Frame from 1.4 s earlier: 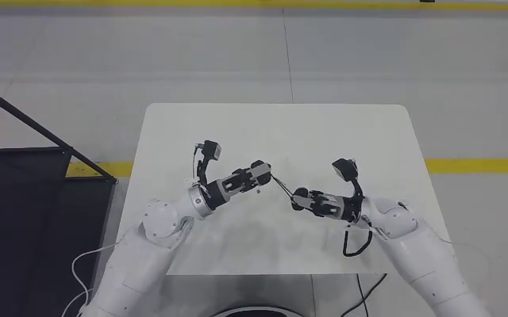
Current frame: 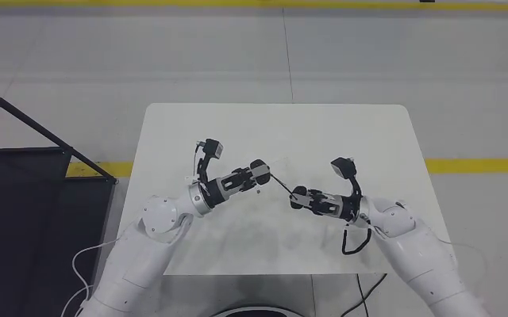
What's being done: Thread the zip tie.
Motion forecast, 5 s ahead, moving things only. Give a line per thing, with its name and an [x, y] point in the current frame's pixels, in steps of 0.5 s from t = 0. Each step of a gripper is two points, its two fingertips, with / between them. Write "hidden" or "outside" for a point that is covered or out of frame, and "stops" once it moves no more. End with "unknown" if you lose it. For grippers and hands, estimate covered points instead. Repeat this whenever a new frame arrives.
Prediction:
thin black zip tie: [281, 183] [279, 178] [279, 175] [288, 170] [300, 170] [295, 181] [289, 181] [290, 177] [290, 173] [287, 173] [284, 174]
robot's left gripper: [269, 166]/[269, 166] [260, 160]/[260, 160] [251, 158]/[251, 158] [246, 158]/[246, 158] [246, 157]/[246, 157] [230, 162]/[220, 151] [228, 161]/[214, 147] stops
robot's right gripper: [289, 196]/[289, 196] [294, 194]/[294, 193] [305, 191]/[305, 191] [313, 189]/[313, 189] [315, 189]/[314, 189] [305, 200]/[305, 200] [296, 196]/[296, 195] [312, 191]/[312, 191] [303, 186]/[303, 186] [288, 191]/[302, 180] [284, 192]/[304, 178]

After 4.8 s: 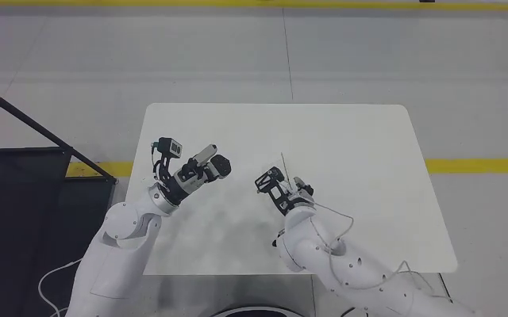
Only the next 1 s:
robot's right gripper: [286, 191]/[303, 179] [280, 195]/[311, 175] [285, 190]/[336, 170]

